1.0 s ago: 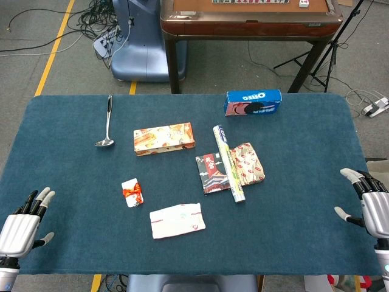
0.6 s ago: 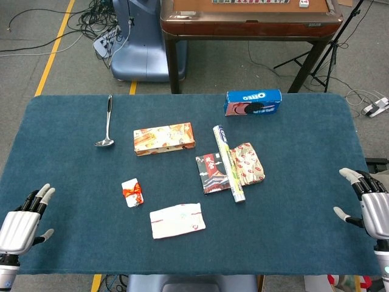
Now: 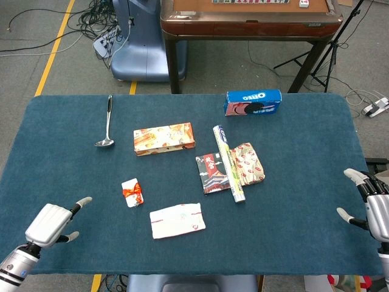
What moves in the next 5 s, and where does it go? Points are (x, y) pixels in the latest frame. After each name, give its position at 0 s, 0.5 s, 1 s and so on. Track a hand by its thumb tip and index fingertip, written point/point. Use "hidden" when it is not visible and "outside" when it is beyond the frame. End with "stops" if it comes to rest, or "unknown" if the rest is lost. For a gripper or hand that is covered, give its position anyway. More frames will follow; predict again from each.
small white box with red bow: (132, 193) (132, 193) (132, 193) (132, 193) (133, 193) (136, 192) (141, 190) (147, 189) (152, 190) (158, 190) (161, 189)
left robot hand: (78, 233)/(91, 198) (99, 230)/(117, 197) (112, 226)/(129, 196) (115, 226)/(134, 197) (118, 223)/(134, 196) (123, 220)/(138, 193) (129, 218)/(144, 191) (135, 220)/(151, 192) (141, 219)/(157, 193) (146, 217)/(163, 191) (147, 212)/(165, 184)
right robot hand: (338, 209)/(345, 172) (340, 209)/(348, 172) (340, 209)/(348, 172) (341, 209)/(349, 172) (342, 209)/(350, 172) (343, 209)/(351, 172) (343, 209)/(352, 172) (342, 210)/(351, 173) (341, 211)/(349, 174) (343, 212)/(352, 174) (346, 211)/(355, 174)

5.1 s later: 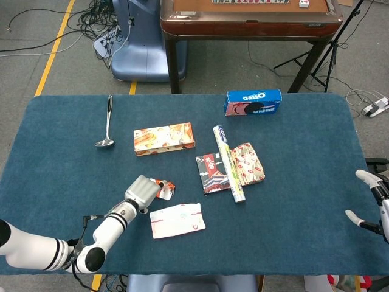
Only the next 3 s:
small white box with red bow: (161, 189) (161, 189) (161, 189) (161, 188) (162, 182) stops
left robot hand: (147, 210)/(165, 182) (144, 212)/(162, 185) (143, 217)/(160, 190) (145, 215)/(162, 189) (146, 208)/(163, 181) (146, 205)/(162, 178) (131, 207)/(147, 176)

